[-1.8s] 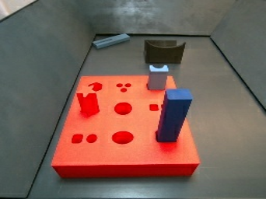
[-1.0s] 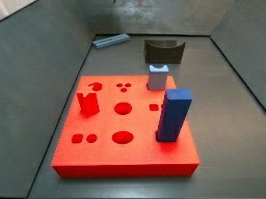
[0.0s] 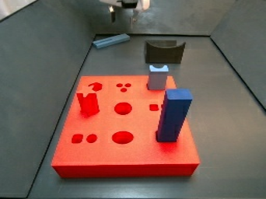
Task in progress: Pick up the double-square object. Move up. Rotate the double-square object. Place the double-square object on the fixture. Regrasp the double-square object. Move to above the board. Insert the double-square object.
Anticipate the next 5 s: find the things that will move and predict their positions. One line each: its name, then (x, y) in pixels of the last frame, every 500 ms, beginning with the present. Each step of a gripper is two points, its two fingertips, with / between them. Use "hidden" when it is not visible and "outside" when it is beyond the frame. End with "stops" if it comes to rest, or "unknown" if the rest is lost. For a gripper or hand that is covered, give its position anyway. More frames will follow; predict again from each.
light blue slotted double-square block: (111, 41) (111, 41) (111, 41) (112, 41) (112, 41) (110, 41) (110, 36) (111, 30) (113, 27) (114, 24) (114, 24)
gripper: (132, 28)/(115, 23) (128, 37)/(113, 31) (126, 43)/(112, 37) (120, 44)/(111, 40) (119, 42)/(112, 40) (118, 44)/(111, 41) (117, 37)/(111, 34) (121, 31)/(114, 29) (123, 26)/(116, 24) (122, 27)/(117, 24) (120, 27)/(119, 24)

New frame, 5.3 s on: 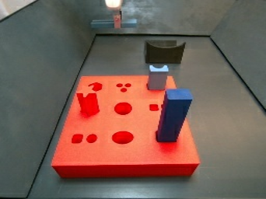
light blue slotted double-square block: (114, 24) (115, 23) (117, 23) (117, 23) (117, 23) (118, 24) (118, 34) (118, 44) (119, 48) stops
gripper: (119, 27)/(120, 24) (117, 27)/(121, 24) (116, 27)/(123, 24) (115, 27)/(124, 25) (114, 26)/(125, 25) (114, 26)/(124, 26) (114, 37)/(124, 37) (114, 47)/(124, 47) (109, 49)/(131, 49) (108, 37)/(131, 36) (108, 25)/(132, 24)

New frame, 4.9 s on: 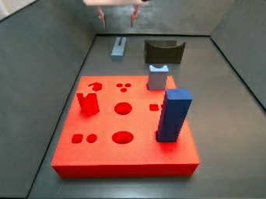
gripper: (108, 27)/(131, 26) (108, 29)/(130, 26) (110, 31)/(128, 25) (113, 32)/(125, 24) (117, 32)/(121, 24) (121, 32)/(117, 24) (125, 31)/(114, 25) (128, 30)/(111, 26) (130, 29)/(108, 27) (131, 28)/(107, 28) (130, 36)/(107, 36)

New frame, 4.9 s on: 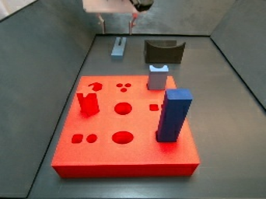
light blue slotted double-square block: (119, 48) (119, 48) (118, 48) (118, 40) (118, 32) (117, 20) (117, 9) (122, 4) (131, 5) (142, 7) (152, 6)
gripper: (130, 33)/(107, 33) (130, 45)/(108, 44) (126, 51)/(113, 51) (124, 44)/(114, 44) (125, 36)/(114, 36) (125, 24)/(114, 24) (124, 9)/(113, 10) (126, 2)/(114, 2) (138, 7)/(127, 7) (148, 9)/(137, 10) (160, 7)/(147, 7)

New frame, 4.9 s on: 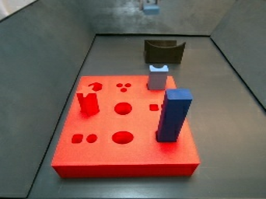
light blue slotted double-square block: (150, 7) (161, 2) (168, 3) (168, 14) (167, 27) (166, 40) (166, 44) stops
gripper: (157, 9)/(145, 10) (168, 5)/(155, 6) (176, 5)/(163, 6) (174, 13)/(162, 14) (172, 36)/(161, 36) (173, 42)/(161, 42) (181, 39)/(155, 39) (186, 19)/(158, 19) (192, 4)/(162, 3) outside outside

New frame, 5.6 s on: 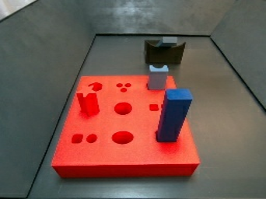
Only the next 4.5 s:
light blue slotted double-square block: (165, 45) (165, 45) (165, 45) (165, 45) (165, 45) hidden hidden hidden (174, 7) hidden
gripper: outside outside outside outside (185, 16)/(157, 15) (182, 35)/(155, 36) (175, 48)/(160, 48) (178, 32)/(166, 31) (185, 6)/(171, 5) outside

